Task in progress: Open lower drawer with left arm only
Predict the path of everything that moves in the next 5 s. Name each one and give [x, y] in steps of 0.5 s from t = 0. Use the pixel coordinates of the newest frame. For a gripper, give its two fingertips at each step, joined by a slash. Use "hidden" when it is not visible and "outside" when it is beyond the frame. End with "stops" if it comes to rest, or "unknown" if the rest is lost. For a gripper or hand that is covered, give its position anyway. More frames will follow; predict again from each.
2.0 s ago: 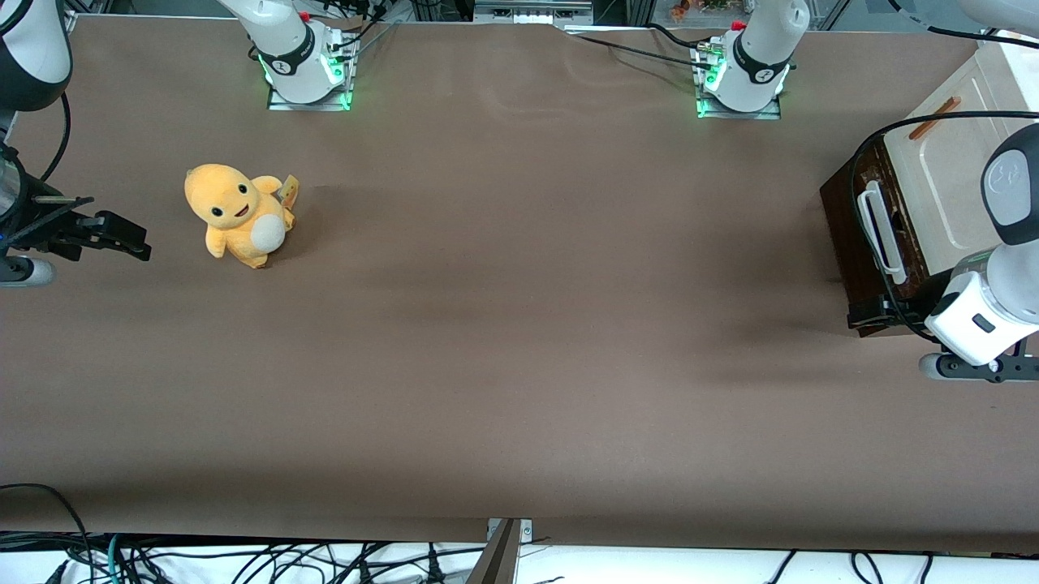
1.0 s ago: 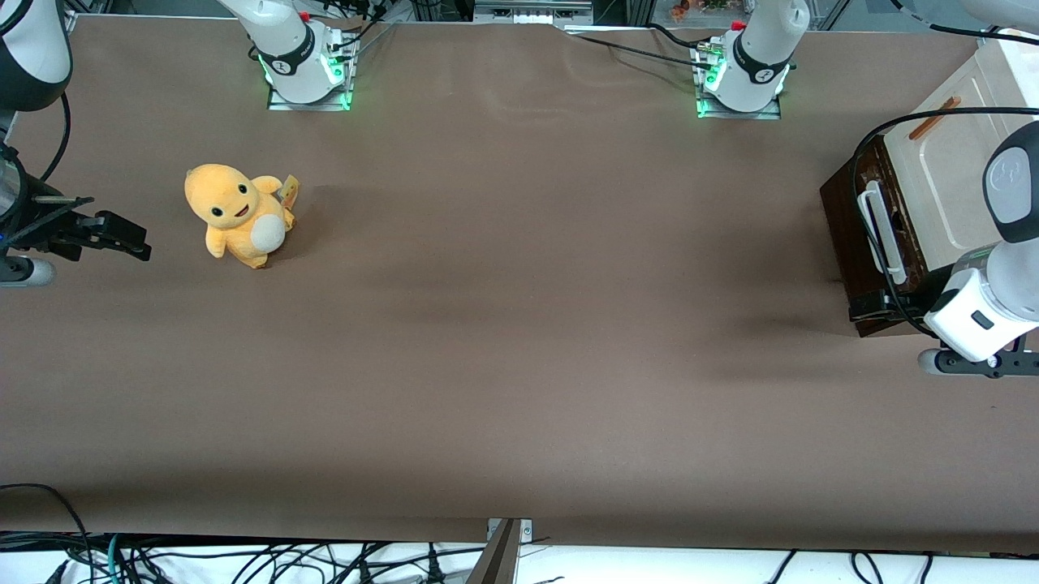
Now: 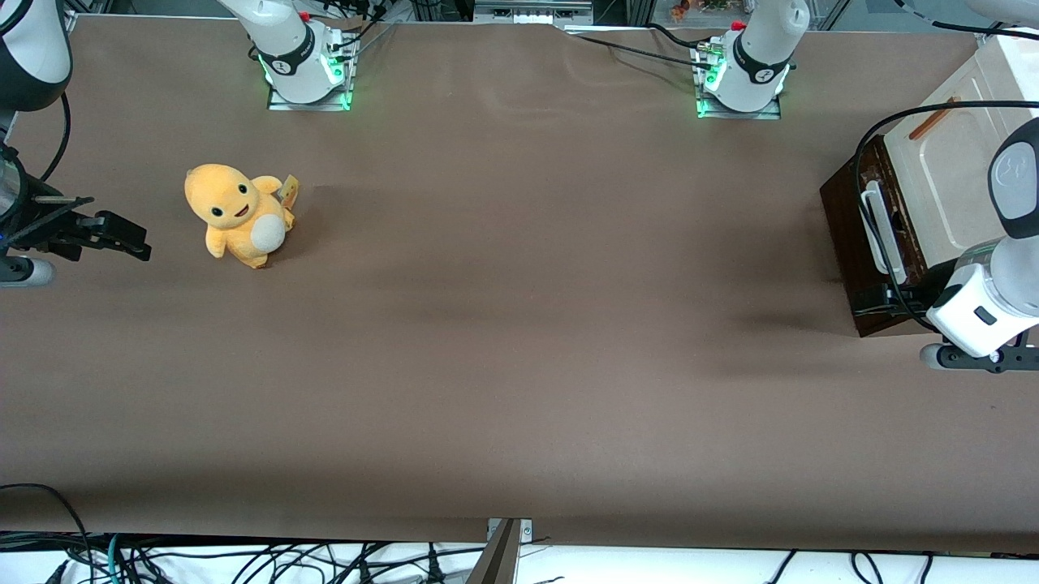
gripper: [855, 308]/[916, 309] [860, 299]/[924, 299] [858, 281]/[924, 278] [828, 273]/[894, 260] [811, 266]/[872, 254] [806, 259]/[857, 244] [813, 250]/[857, 236] [817, 250]/[855, 235] [826, 240]/[861, 227] [836, 238]/[870, 224] [850, 241]/[882, 228]

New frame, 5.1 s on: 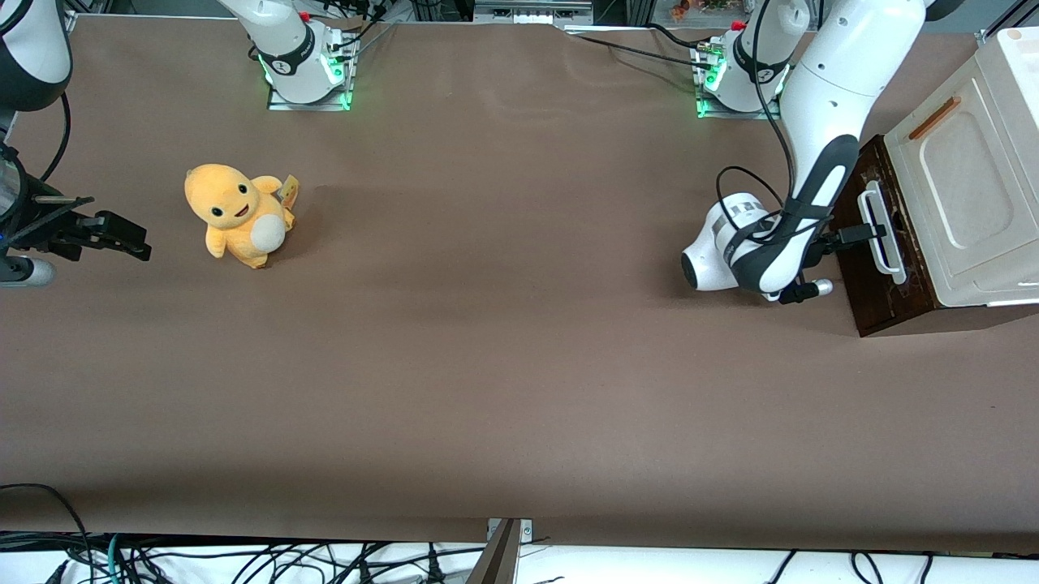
dark wooden lower drawer with white handle: [937, 232] [937, 232] [937, 232] [937, 232] [937, 232] [937, 232] [936, 232] [934, 232] [927, 232] [919, 232] [909, 232]
gripper: [853, 241]/[885, 228] [857, 239]/[888, 228] [866, 240]/[895, 229] [873, 238]/[895, 229] [878, 236]/[892, 231] [879, 237]/[888, 233] [880, 237]/[887, 234] [877, 238]/[884, 234] [870, 238]/[877, 235] [855, 240]/[862, 236] [844, 239]/[850, 236]

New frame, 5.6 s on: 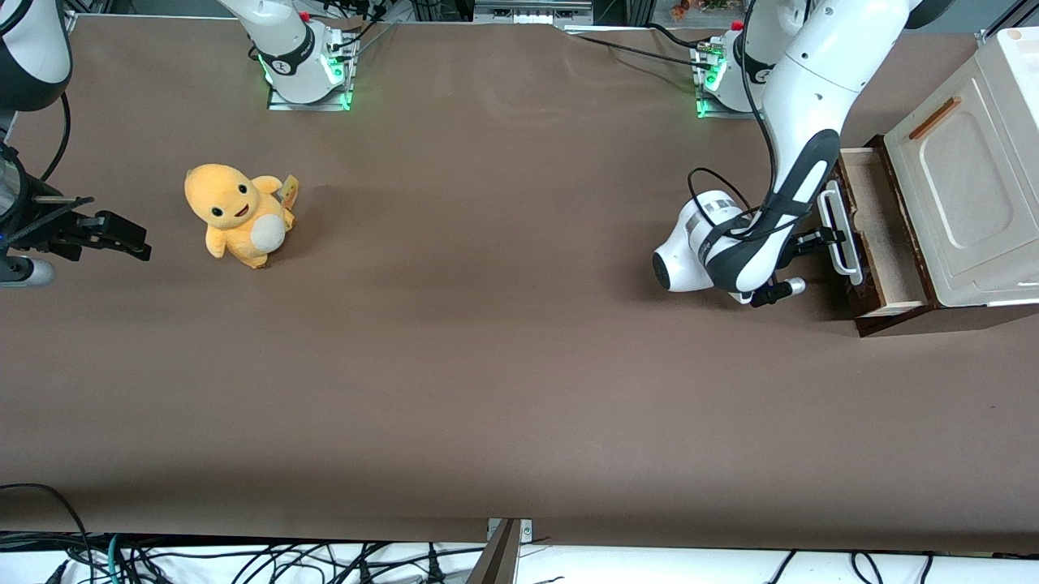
gripper: [837, 238]/[843, 235] [834, 237]/[841, 234] [833, 237]/[840, 234] [832, 237]/[839, 234] [830, 238]/[836, 234] [826, 238]/[836, 233] [813, 239]/[837, 226] [785, 247]/[818, 234] [755, 260]/[801, 243] [749, 265]/[805, 250] [779, 271]/[842, 258]

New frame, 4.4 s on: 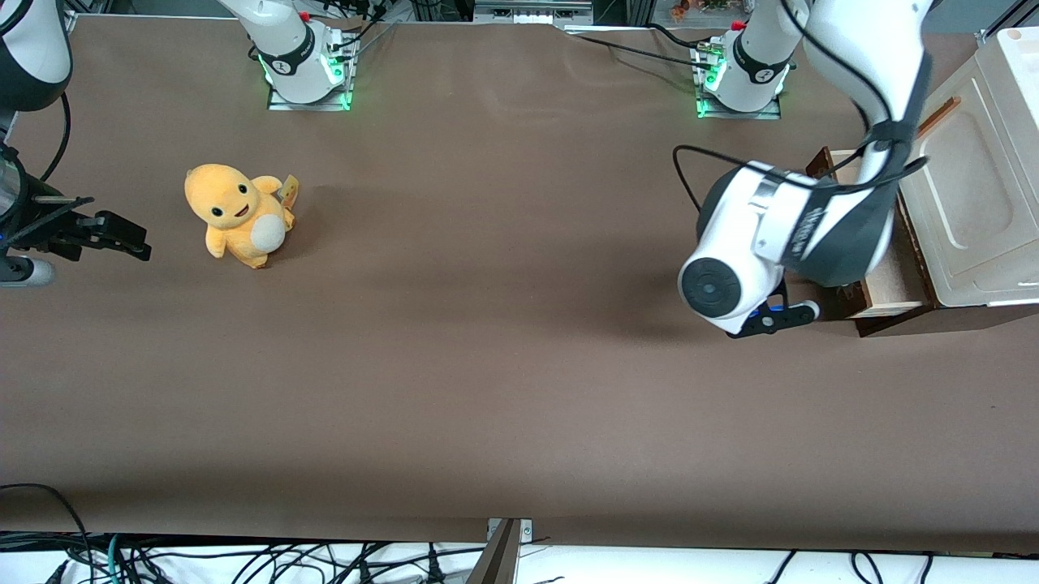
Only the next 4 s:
gripper: [748, 263]/[802, 248] [769, 271]/[830, 257] [820, 263]/[889, 254] [869, 252]/[939, 247] [872, 270]/[939, 268] [864, 299]/[922, 298] [864, 310]/[926, 309] stops

